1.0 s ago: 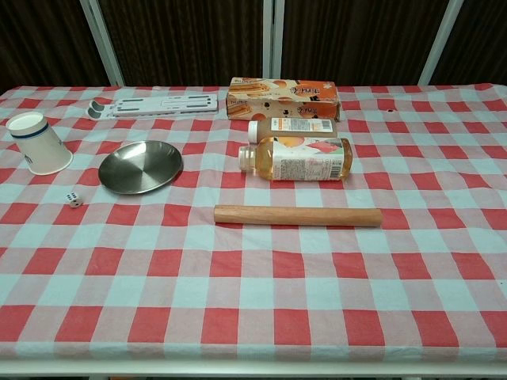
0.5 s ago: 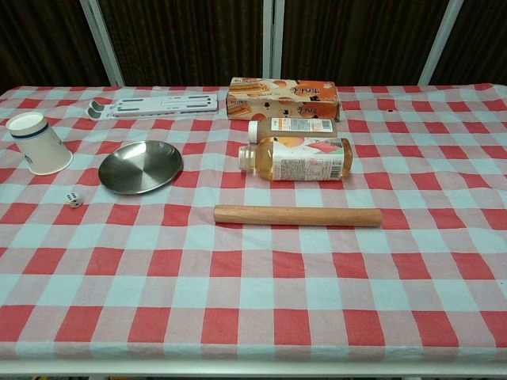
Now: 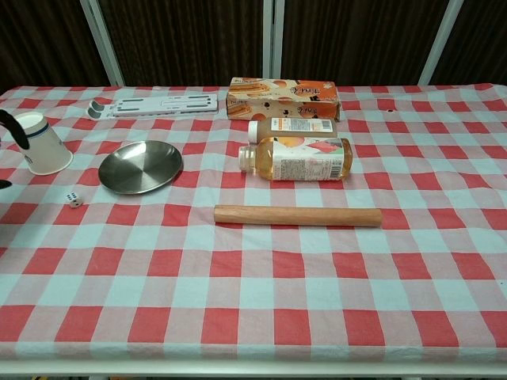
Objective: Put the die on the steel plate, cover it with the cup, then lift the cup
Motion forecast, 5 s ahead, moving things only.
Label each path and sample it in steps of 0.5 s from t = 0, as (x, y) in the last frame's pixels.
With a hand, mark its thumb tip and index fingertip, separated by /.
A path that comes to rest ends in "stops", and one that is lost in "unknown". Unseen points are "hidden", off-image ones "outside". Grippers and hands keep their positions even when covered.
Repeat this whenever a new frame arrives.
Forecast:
small white die: (74, 199) (74, 199) (74, 199) (78, 192) (103, 172) (118, 163) (120, 162) (120, 162) (120, 162) (120, 162) hidden
white paper cup with blue stripe: (40, 144) (40, 144) (40, 144) (40, 144) (40, 144) (40, 144) (40, 144) (40, 144) (40, 144) (49, 145) (109, 139)
black and silver robot hand: (10, 184)/(26, 147) (67, 209)/(77, 184) (71, 206)/(78, 191) (75, 199)/(81, 184) (104, 178)/(114, 161) (79, 150)/(91, 114) (15, 141)/(16, 109) (25, 147)/(19, 113) (40, 146)/(33, 114) (50, 141)/(43, 114) (111, 136)/(109, 107)

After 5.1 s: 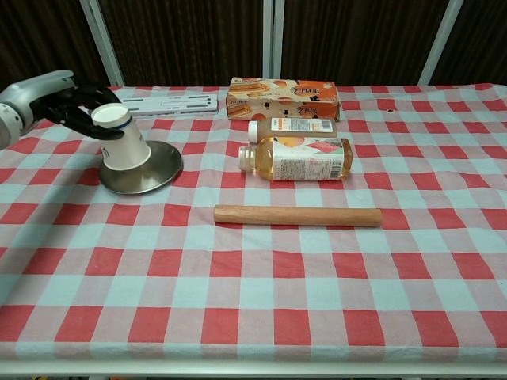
white paper cup with blue stripe: (121, 138) (128, 151) (144, 154) (127, 149) (127, 150) (131, 152) (117, 145) (124, 145) (125, 147) (113, 138) (74, 132)
round steel plate: (140, 167) (140, 167) (139, 168) (133, 165) (134, 165) (127, 163) stops
black and silver robot hand: (123, 135)/(122, 106) (130, 148)/(129, 120) (147, 152)/(147, 122) (130, 147)/(129, 117) (131, 148)/(130, 118) (134, 150)/(134, 120) (119, 143)/(118, 114) (126, 143)/(126, 114) (128, 145)/(127, 115) (115, 137)/(114, 108) (77, 131)/(73, 100)

